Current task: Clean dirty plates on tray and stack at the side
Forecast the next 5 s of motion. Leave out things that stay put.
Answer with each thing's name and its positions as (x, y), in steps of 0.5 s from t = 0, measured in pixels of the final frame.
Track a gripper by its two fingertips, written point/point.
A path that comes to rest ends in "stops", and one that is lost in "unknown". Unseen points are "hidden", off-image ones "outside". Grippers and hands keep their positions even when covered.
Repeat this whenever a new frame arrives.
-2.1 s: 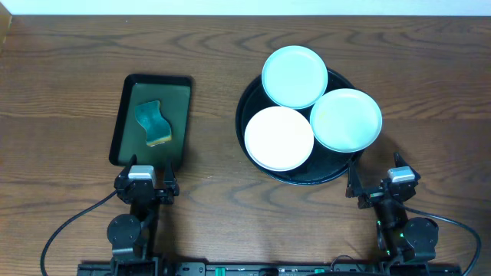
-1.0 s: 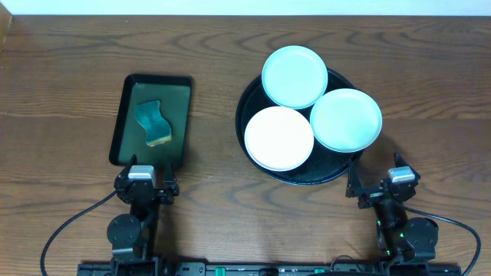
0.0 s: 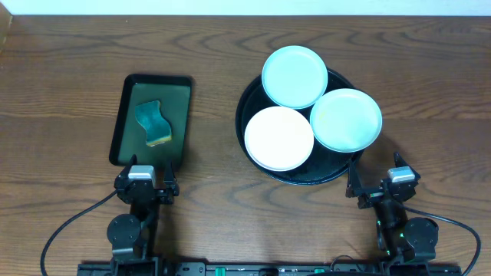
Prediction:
left gripper: (134, 155)/(169, 159) (134, 155)/(169, 159) (134, 155)/(169, 159) (134, 155)/(169, 159) (134, 155)/(169, 159) (134, 155)/(169, 159) (134, 155)/(169, 159) (146, 147)/(182, 158) (142, 124)/(183, 138) (129, 98)/(169, 106) (129, 103)/(155, 101)

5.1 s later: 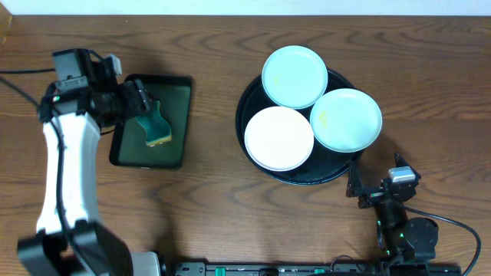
green and yellow sponge: (153, 123) (153, 123) (153, 123) (153, 123) (153, 124) (151, 119) (149, 112) (158, 108) (185, 109) (212, 109) (237, 117)
left gripper: (129, 104)/(152, 100) (134, 119)/(159, 110) (137, 124)/(164, 117) (141, 125)/(163, 120) (146, 126)/(159, 123) (144, 120)/(156, 118) (141, 114)/(154, 111) (150, 109)/(162, 108) (178, 108)/(188, 110) (205, 108)/(214, 112) (230, 114)/(242, 121)

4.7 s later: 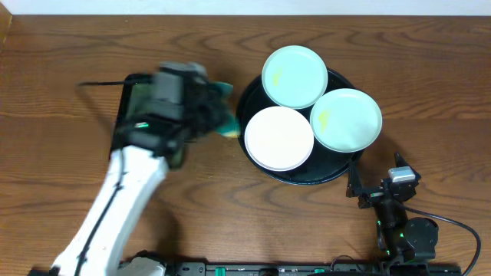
green and yellow sponge: (222, 110) (246, 122) (270, 134) (278, 139) stops
left gripper: (216, 107)/(225, 113) (239, 119)/(254, 126) (263, 130)/(282, 139) (248, 116)/(271, 126) (205, 106)/(228, 116) (186, 107)/(210, 117) (186, 108)/(210, 118) stops
right gripper: (351, 160)/(396, 153) (351, 160)/(396, 153) (351, 160)/(396, 153) (351, 160)/(396, 153) (346, 175)/(395, 153) (358, 164)/(413, 134) (356, 137)/(403, 114) (338, 115)/(364, 100) (319, 99)/(329, 92) (298, 110)/(311, 105) (295, 119)/(309, 113)

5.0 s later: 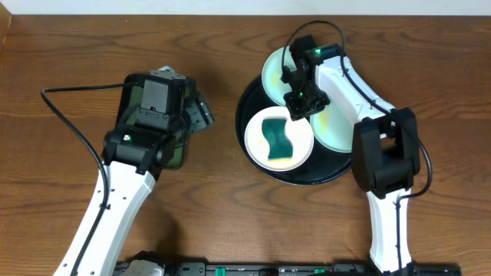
pale pink plate: (279, 139) (279, 139) (279, 139) (279, 139) (279, 139) (279, 139) (279, 139) (279, 139) (277, 138) (271, 134) (270, 133)
mint green plate: (295, 77) (295, 77) (295, 77) (295, 77) (295, 77) (295, 77) (295, 77) (295, 77) (298, 77) (305, 80) (307, 81)
mint green plate: (346, 120) (346, 120) (346, 120) (346, 120) (346, 120) (346, 120) (346, 120) (345, 122) (345, 124) (341, 135) (340, 138)
left gripper: (185, 112)/(209, 122) (196, 113)/(219, 123) (210, 116)/(233, 126) (217, 118)/(239, 129) (246, 125)/(267, 136) (263, 130)/(284, 140) (269, 134)/(287, 143) (270, 135)/(286, 143) (270, 136)/(284, 143) (261, 130)/(273, 137) (258, 121)/(270, 128)

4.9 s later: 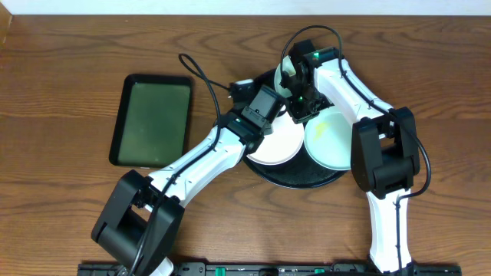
green and yellow sponge: hidden (271, 129) hidden hidden (266, 134) (244, 130) (204, 113) (177, 120) (157, 130) stops
pale pink plate: (270, 133) (270, 133) (268, 132) (266, 132) (266, 132) (265, 131) (263, 133) (272, 131) (280, 129) stops
left gripper: (256, 120)/(268, 127) (265, 126)/(277, 133) (254, 125)/(265, 132) (253, 126)/(264, 133) (261, 130)/(272, 136) (239, 126)/(251, 133) (199, 111)/(211, 115) (171, 119)/(182, 120) (150, 130)/(162, 127) stops

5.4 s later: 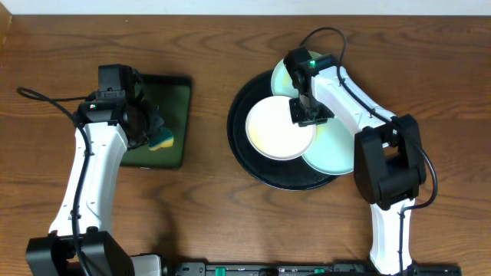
pale pink plate: (281, 128) (281, 119) (284, 109) (277, 95) (276, 92) (278, 92) (304, 89) (389, 80) (398, 103) (394, 108) (394, 108)
right gripper: (302, 125)/(313, 123) (301, 113)/(311, 111) (291, 98)/(300, 96) (274, 88)/(281, 85) (271, 85)/(278, 82) (277, 84)/(284, 81) (321, 86)/(329, 82) (424, 85)/(429, 87) (424, 100)/(434, 107) (384, 87)/(398, 95) (325, 78)/(338, 78)

